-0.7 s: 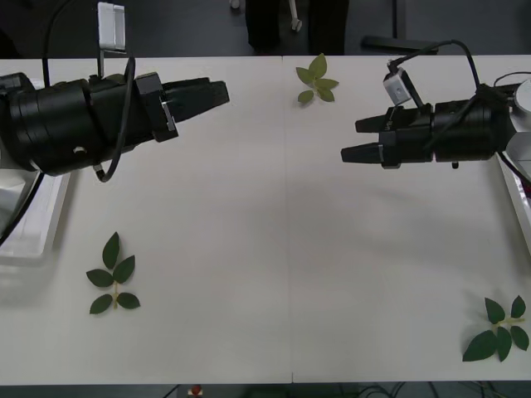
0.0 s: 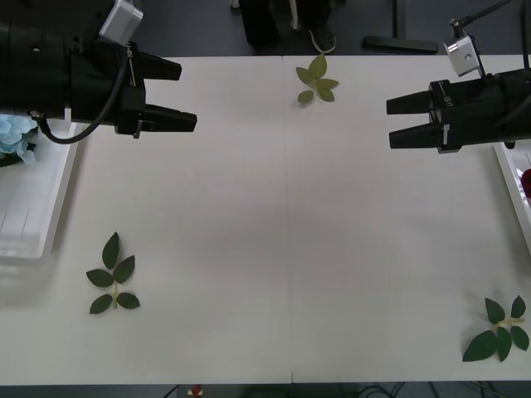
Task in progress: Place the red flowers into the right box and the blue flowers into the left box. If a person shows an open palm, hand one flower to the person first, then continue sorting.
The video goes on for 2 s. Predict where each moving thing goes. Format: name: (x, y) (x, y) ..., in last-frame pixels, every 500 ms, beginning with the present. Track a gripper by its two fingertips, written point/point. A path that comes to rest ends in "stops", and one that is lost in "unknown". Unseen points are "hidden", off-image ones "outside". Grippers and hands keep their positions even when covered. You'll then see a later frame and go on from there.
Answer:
robot's left gripper: (192, 119)/(179, 74) (192, 155)/(190, 99) (193, 156)/(193, 99) (192, 163)/(192, 107) (192, 163)/(192, 107)
robot's right gripper: (389, 136)/(386, 107) (391, 132)/(385, 104) (394, 143)/(387, 116) (391, 138)/(385, 103) (389, 153)/(383, 110)

